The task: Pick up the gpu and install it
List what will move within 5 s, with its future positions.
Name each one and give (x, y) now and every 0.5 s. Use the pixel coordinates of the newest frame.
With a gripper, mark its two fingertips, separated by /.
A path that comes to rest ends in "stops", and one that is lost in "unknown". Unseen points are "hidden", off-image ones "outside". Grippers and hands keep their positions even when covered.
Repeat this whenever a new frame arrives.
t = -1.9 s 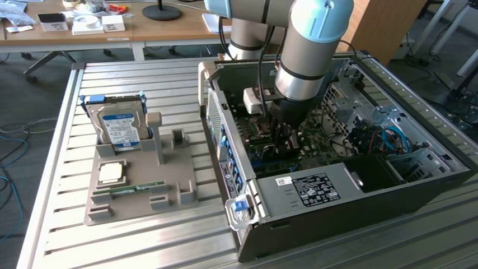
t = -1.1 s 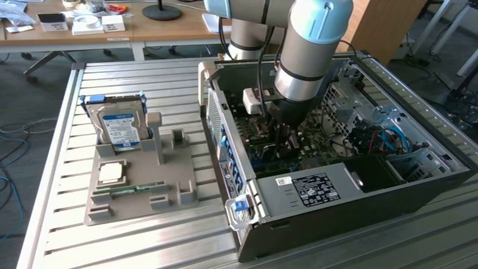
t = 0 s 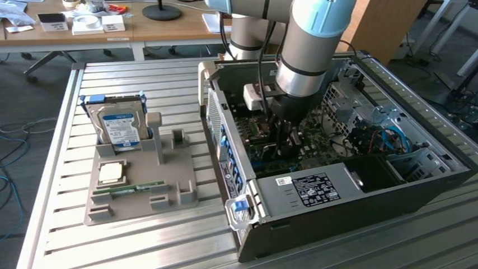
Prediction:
gripper: (271, 141)/(278, 156) (273, 138)/(279, 152) (274, 133)/(280, 148) (275, 129)/(282, 144) (276, 124)/(283, 139) (277, 121)/(285, 136) (278, 120)/(285, 135) (278, 120)/(285, 135) (278, 118)/(286, 133) (279, 114)/(287, 129) (280, 113)/(287, 128)

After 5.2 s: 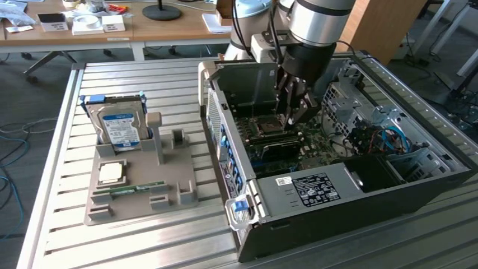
gripper: (280, 113)/(287, 128) (280, 113)/(287, 128) (280, 113)/(287, 128) (281, 117)/(285, 126) (283, 121)/(283, 122) (283, 121)/(283, 121) (283, 122)/(283, 122) (282, 126)/(282, 126) (281, 127)/(282, 128) (280, 129)/(280, 129) (279, 131)/(279, 131)

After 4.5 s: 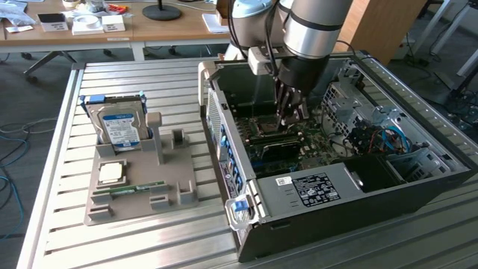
gripper: (280, 129)/(280, 129) (279, 131)/(279, 131) (277, 131)/(277, 131) (276, 133)/(276, 133) (275, 135)/(275, 136) (275, 136)/(275, 136) (275, 138)/(275, 138) stops

